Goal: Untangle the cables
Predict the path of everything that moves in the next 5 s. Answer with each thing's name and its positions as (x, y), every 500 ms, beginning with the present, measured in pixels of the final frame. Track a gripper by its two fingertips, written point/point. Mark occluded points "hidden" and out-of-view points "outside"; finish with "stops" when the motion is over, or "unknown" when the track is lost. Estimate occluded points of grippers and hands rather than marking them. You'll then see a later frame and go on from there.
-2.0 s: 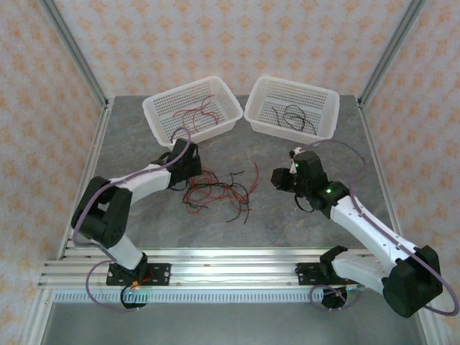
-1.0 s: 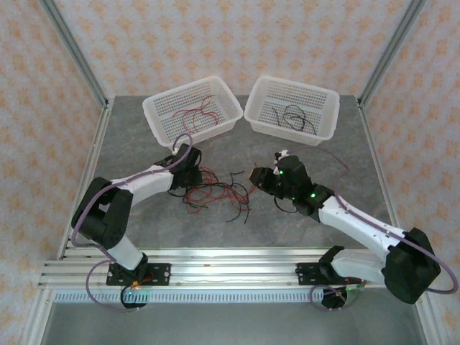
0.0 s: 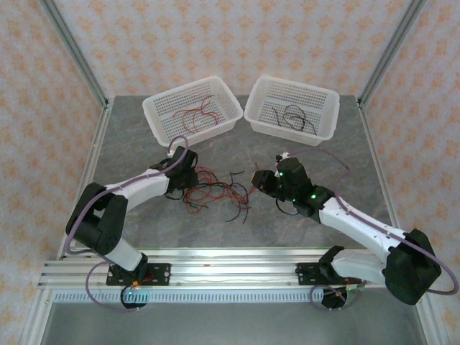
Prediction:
red cable: (214, 188) (214, 184) (214, 180) (214, 176) (218, 170) (217, 160) (216, 151) (212, 121) (194, 88) (187, 83) (187, 85)
black cable: (212, 187) (212, 187) (211, 188) (211, 188) (211, 187) (212, 186) (213, 184) (220, 182) (226, 181) stops
red cable: (211, 193) (211, 194) (211, 195) (211, 196) (211, 196) (211, 196) (211, 196) (217, 196) (224, 196) stops
red cable: (231, 188) (231, 188) (232, 189) (231, 189) (227, 190) (226, 191) (225, 193) (230, 194) (236, 194) stops
black cable: (216, 199) (215, 200) (214, 200) (213, 201) (213, 201) (213, 202) (213, 202) (218, 204) (225, 204) stops
robot's left gripper: (187, 179)/(190, 178) (189, 180)/(193, 179) (191, 181)/(191, 181) (203, 153)/(203, 153) (205, 150)/(205, 150) (206, 128)/(206, 128) (201, 108)/(201, 108) (192, 85)/(192, 85) (168, 54)/(168, 54) (158, 32)/(158, 32) (143, 11)/(143, 11)
robot's right gripper: (254, 178)/(258, 180) (254, 178)/(259, 180) (256, 180)/(260, 183) (240, 179)/(247, 182) (221, 173)/(229, 176) (226, 196)/(235, 199) (234, 196)/(243, 198) (246, 193)/(255, 196) (258, 192)/(267, 195) (261, 186)/(271, 190) (265, 185)/(276, 189)

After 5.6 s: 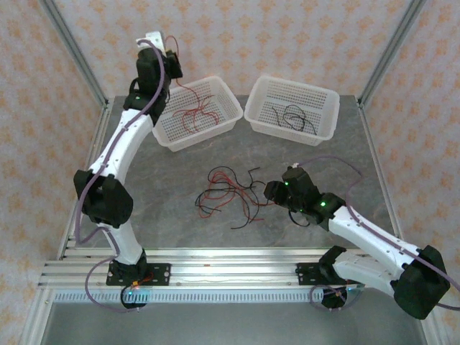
red cable: (187, 86) (196, 103) (196, 106) (196, 109) stops
black cable: (228, 181) (228, 181) (228, 181) (228, 181) (228, 181) (228, 181) (228, 181) (228, 179) (230, 175) (235, 170) (240, 165)
black cable: (231, 196) (231, 196) (231, 196) (231, 196) (231, 196) (231, 196) (232, 195) (232, 192) (233, 189) (235, 187) (236, 184)
robot's left gripper: (165, 52)/(165, 52) (185, 91)/(185, 91) (188, 109)/(188, 109) (180, 104)/(193, 101) (167, 92)/(190, 86) (160, 108)/(185, 102) (166, 137)/(189, 132) (177, 148)/(200, 145) (196, 161)/(218, 162) (215, 159)/(234, 165) (234, 155)/(251, 167)
robot's right gripper: (268, 189)/(278, 193) (268, 191)/(278, 195) (266, 194)/(276, 198) (263, 199)/(274, 203) (256, 204)/(267, 206) (254, 176)/(264, 178) (250, 179)/(259, 179) (253, 178)/(253, 178) (253, 153)/(253, 153) (257, 151)/(257, 151) (257, 145)/(257, 145)

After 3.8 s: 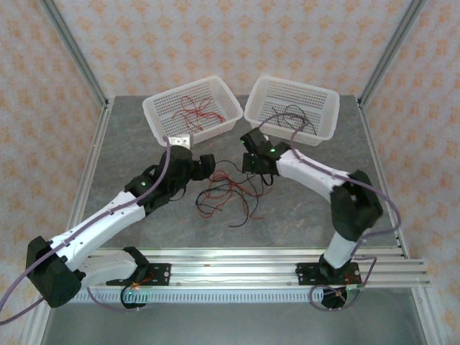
black cable: (229, 178) (233, 172) (238, 167) (244, 153) (250, 124) (257, 96) (277, 78) (289, 79) (294, 67) (298, 57) (288, 88)
red cable: (226, 196) (227, 196) (229, 196) (228, 196) (224, 195) (220, 194) (218, 191) stops
black cable: (233, 190) (234, 188) (236, 185) (234, 183) (229, 184) (224, 184) stops
robot's left gripper: (188, 158)/(209, 156) (210, 158)/(230, 163) (222, 159)/(240, 170) (245, 151)/(260, 162) (238, 151)/(248, 156) (213, 169)/(220, 170) (206, 171)/(218, 173) (205, 159)/(223, 163) (194, 157)/(213, 161) (190, 161)/(209, 163) (190, 163)/(209, 165)
robot's right gripper: (253, 166)/(253, 166) (253, 156)/(253, 156) (258, 145)/(258, 145) (257, 143)/(257, 143) (264, 129)/(264, 129) (286, 81)/(286, 81) (300, 52)/(300, 52) (312, 50)/(312, 50) (309, 41)/(309, 41) (323, 16)/(323, 16) (304, 83)/(304, 83)

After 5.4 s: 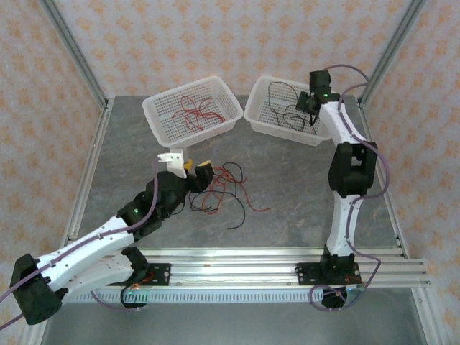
red cable: (218, 189) (218, 189) (218, 189) (218, 189) (218, 189) (219, 180) (228, 174) (233, 172) (232, 171) (232, 165) (228, 150)
red cable: (239, 189) (239, 189) (239, 189) (239, 189) (239, 189) (241, 187) (247, 186) (250, 186) (250, 190) (252, 196) (255, 198)
black cable: (222, 204) (222, 204) (222, 204) (222, 204) (222, 204) (218, 196) (225, 195) (229, 195) stops
robot's left gripper: (191, 160)/(209, 162) (195, 159)/(213, 159) (201, 162)/(219, 161) (212, 169)/(226, 167) (218, 166)/(231, 163) (228, 158)/(228, 158) (239, 152)/(239, 152) (237, 152)/(237, 152) (239, 154)/(239, 154) (235, 141)/(235, 141) (225, 118)/(225, 118)
robot's right gripper: (307, 105)/(307, 105) (303, 120)/(309, 122) (305, 110)/(317, 113) (305, 133)/(316, 135) (304, 146)/(316, 149) (300, 160)/(310, 163) (268, 166)/(276, 170) (249, 169)/(256, 172) (239, 171)/(246, 174) (243, 179)/(243, 179) (252, 182)/(252, 182)

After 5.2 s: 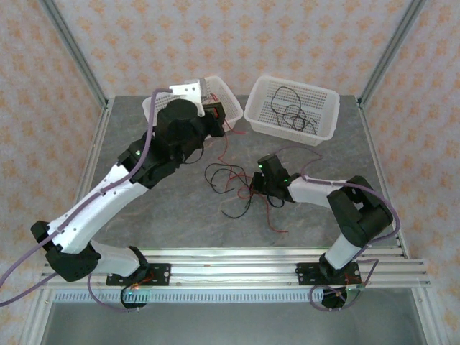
red cable: (226, 144) (197, 114) (189, 97) (189, 97) (191, 104) (193, 112) stops
robot's left gripper: (219, 104)/(220, 104) (192, 65)/(192, 65) (180, 35)/(180, 35) (176, 33)/(176, 33) (180, 45)/(180, 45) (193, 91)/(193, 91) (199, 110)/(199, 110) (187, 100)/(206, 95) (176, 92)/(198, 86) (175, 121)/(196, 117) (178, 126)/(199, 122)
robot's right gripper: (254, 184)/(254, 184) (254, 182)/(261, 183) (257, 181)/(267, 184) (265, 178)/(275, 180) (271, 184)/(281, 187) (271, 185)/(281, 188) (271, 184)/(281, 187) (272, 186)/(284, 190) (267, 186)/(279, 190) (263, 186)/(273, 189) (270, 188)/(271, 189)

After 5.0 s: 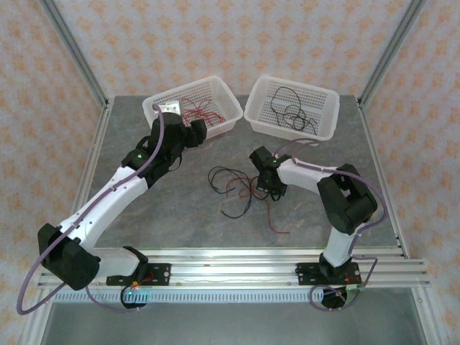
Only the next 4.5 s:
black cable: (238, 183) (241, 178) (243, 173) (245, 169) (247, 167) (252, 154) (261, 134) (273, 123) (284, 111) (293, 102)
red cable: (256, 199) (257, 193) (259, 187) stops
robot's left gripper: (178, 126)/(199, 122) (191, 152)/(208, 151) (208, 165)/(223, 165) (229, 166)/(243, 170) (241, 161)/(244, 163) (230, 150)/(242, 155) (219, 159)/(231, 163) (200, 165)/(215, 167) (194, 164)/(209, 165) (191, 163)/(205, 163)
robot's right gripper: (270, 188)/(271, 189) (269, 178)/(269, 178) (271, 163)/(271, 163) (264, 157)/(264, 157) (262, 155)/(262, 155) (268, 145)/(268, 145) (290, 106)/(290, 106) (302, 64)/(302, 64) (312, 60)/(312, 60) (306, 95)/(306, 95)

